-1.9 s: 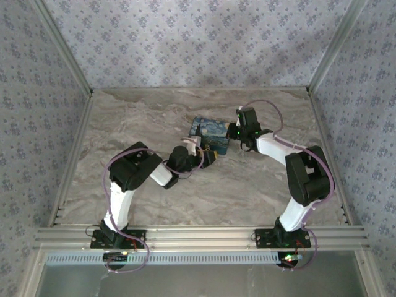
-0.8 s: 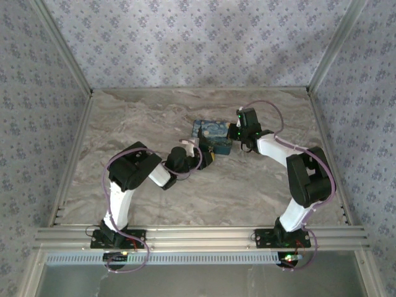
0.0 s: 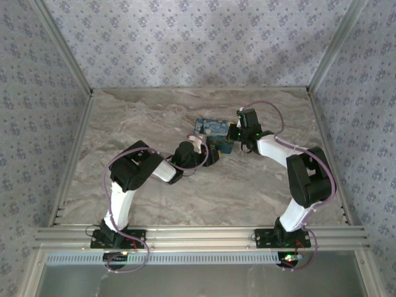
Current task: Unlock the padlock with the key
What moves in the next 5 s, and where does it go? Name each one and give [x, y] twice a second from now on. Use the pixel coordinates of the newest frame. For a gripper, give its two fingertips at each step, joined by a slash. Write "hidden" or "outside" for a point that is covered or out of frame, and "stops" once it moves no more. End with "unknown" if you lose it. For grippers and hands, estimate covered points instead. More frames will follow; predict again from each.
robot's right gripper: [231, 130]/[231, 130] [231, 130]/[232, 130] [231, 130]/[232, 131] [231, 131]/[232, 131] [232, 131]/[232, 131] [232, 132]/[232, 132] [232, 131]/[233, 132] [232, 132]/[233, 132] [232, 132]/[233, 132] [233, 133]/[234, 133] [240, 131]/[240, 131]

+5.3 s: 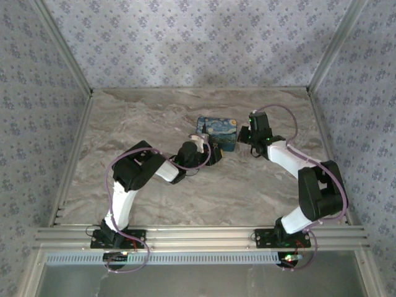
Starry Night tin box: [217, 134] [216, 134] [214, 134] [213, 134] [215, 135] [217, 136] [219, 137] [222, 138] [223, 140] [222, 140] [216, 138]
robot's left gripper: [216, 153]/[222, 152] [218, 152]/[223, 152] [217, 152]/[221, 152] [216, 152]/[218, 152] [214, 152]/[216, 152] stops
robot's right gripper: [244, 133]/[245, 133] [239, 140]/[240, 140] [238, 138]/[238, 139] [237, 138]/[237, 138] [237, 138]/[237, 138] [239, 136]/[239, 137] [244, 136]/[245, 137] [241, 144]/[242, 145] [239, 161]/[239, 161] [246, 145]/[247, 145] [238, 132]/[238, 132]

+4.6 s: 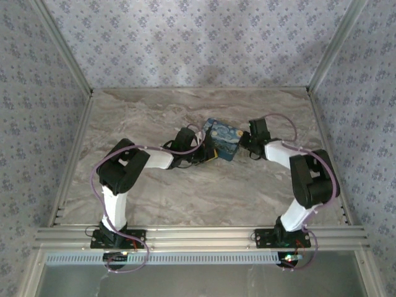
small silver key: hidden hidden hidden [246, 136] [237, 152] [228, 164] [224, 164] [219, 161] [217, 159] stops
robot's right gripper: [244, 141]/[245, 141] [238, 132]/[238, 133] [248, 136]/[248, 136] [249, 135]/[249, 135] [236, 158]/[236, 158] [231, 167]/[231, 167] [224, 168]/[224, 169] [218, 163]/[219, 163] stops

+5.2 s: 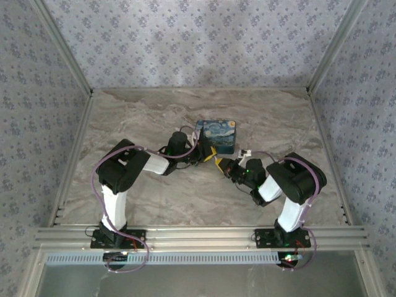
robot's right gripper: [217, 161]/[217, 161] [217, 161]/[217, 161] [217, 158]/[217, 159] [216, 156]/[216, 156] [214, 151]/[214, 151] [214, 151]/[214, 152] [221, 157]/[223, 161] [222, 162]/[227, 164] [216, 164]/[224, 163] [214, 163]/[221, 161] [212, 162]/[218, 160]

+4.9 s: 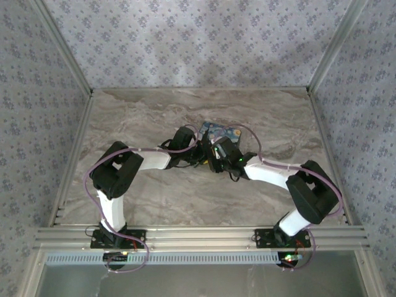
robot's left gripper: [214, 157]/[215, 157] [213, 157]/[214, 156] [213, 158]/[214, 157] [207, 163]/[210, 161] [194, 153]/[199, 150] [186, 154]/[194, 150] [184, 157]/[193, 153] [184, 157]/[192, 153] [184, 157]/[192, 153] [184, 157]/[193, 153] [181, 155]/[190, 150]
robot's right gripper: [212, 162]/[218, 160] [214, 161]/[215, 161] [215, 163]/[220, 161] [219, 164]/[225, 163] [224, 150]/[230, 150] [218, 153]/[227, 151] [216, 160]/[225, 158] [216, 158]/[223, 157] [221, 159]/[224, 159] [222, 162]/[223, 162] [221, 163]/[221, 163]

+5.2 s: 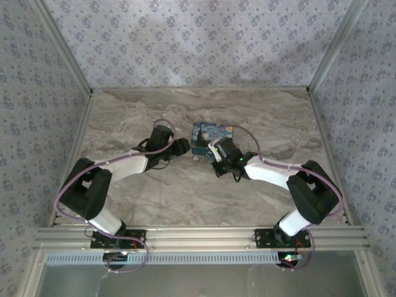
small blue padlock: [211, 157] [208, 157] [204, 157] [202, 158] hidden hidden hidden hidden hidden [263, 158] [263, 158]
robot's left gripper: [179, 150]/[188, 146] [179, 146]/[188, 141] [176, 144]/[185, 140] [175, 141]/[184, 137] [167, 144]/[176, 140] [165, 152]/[182, 146] [163, 154]/[180, 148] [162, 155]/[179, 148] [162, 155]/[179, 148] [146, 149]/[165, 141] [104, 143]/[126, 137]
robot's right gripper: [217, 163]/[217, 163] [214, 163]/[214, 162] [209, 159]/[209, 158] [202, 157]/[202, 157] [212, 156]/[212, 156] [251, 148]/[251, 148] [264, 153]/[264, 153] [268, 154]/[268, 155] [265, 159]/[272, 163] [267, 145]/[287, 156] [275, 139]/[297, 145]

